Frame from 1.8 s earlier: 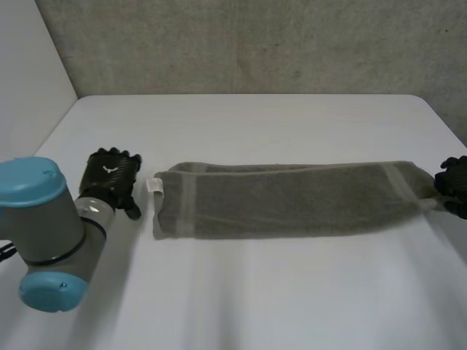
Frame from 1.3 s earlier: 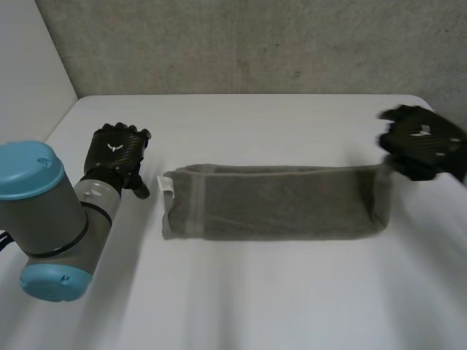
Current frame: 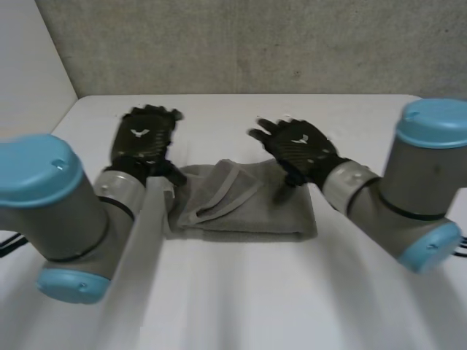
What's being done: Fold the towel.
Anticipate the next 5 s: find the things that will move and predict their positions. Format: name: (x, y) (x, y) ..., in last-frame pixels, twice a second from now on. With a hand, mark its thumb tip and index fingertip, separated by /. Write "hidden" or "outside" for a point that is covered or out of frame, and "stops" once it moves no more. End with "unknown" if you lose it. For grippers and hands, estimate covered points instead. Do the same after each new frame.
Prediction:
left black-gloved robot hand: (182, 182)/(180, 116) (218, 216)/(220, 155) (198, 210)/(195, 153) (173, 212)/(169, 155) (174, 210)/(171, 150) (190, 203)/(188, 142) (192, 204)/(189, 143) (189, 204)/(186, 142) (187, 200)/(183, 134) (185, 196)/(181, 127) (185, 197)/(180, 128)
right black-gloved robot hand: (277, 201)/(250, 133) (300, 232)/(284, 194) (298, 238)/(283, 209) (299, 238)/(284, 210) (326, 235)/(321, 216) (321, 212)/(319, 173) (311, 207)/(311, 180) (305, 208)/(306, 189) (306, 210)/(303, 178) (307, 212)/(301, 167) (313, 213)/(305, 169)

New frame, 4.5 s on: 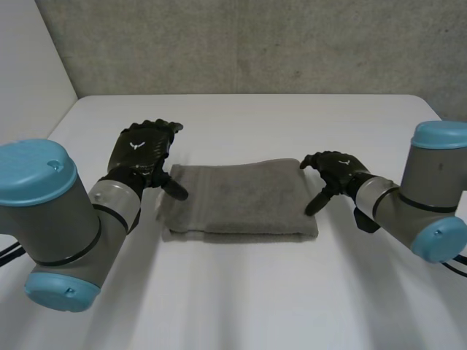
grey towel: (239, 201) (239, 201) (239, 201) (239, 200) (266, 196) (276, 195) (264, 196) (264, 196) (264, 196) (247, 203) (235, 206)
left black-gloved robot hand: (185, 196)/(181, 127) (185, 197)/(180, 128) (184, 198)/(180, 130) (184, 199)/(180, 130) (183, 199)/(179, 130) (182, 198)/(178, 130) (182, 198)/(178, 130) (183, 199)/(178, 131) (184, 201)/(179, 132) (183, 202)/(178, 133) (174, 194)/(167, 125)
right black-gloved robot hand: (307, 212)/(301, 167) (313, 213)/(305, 169) (319, 214)/(310, 170) (307, 209)/(302, 181) (331, 188)/(328, 172) (300, 196)/(289, 167) (234, 219)/(212, 166) (274, 199)/(260, 152) (298, 201)/(290, 177) (255, 198)/(248, 176) (224, 219)/(212, 195)

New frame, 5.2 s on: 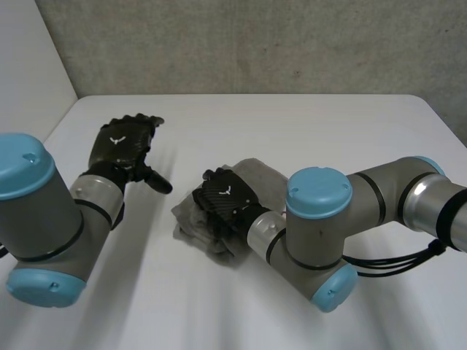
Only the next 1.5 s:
grey towel: (232, 206) (224, 206) (223, 211) (228, 211)
left black-gloved robot hand: (170, 190)/(162, 121) (153, 175)/(142, 105) (169, 180)/(162, 106) (225, 251)/(229, 184)
right black-gloved robot hand: (214, 229)/(198, 205) (196, 236)/(177, 209) (260, 220)/(233, 156) (274, 207)/(243, 149)

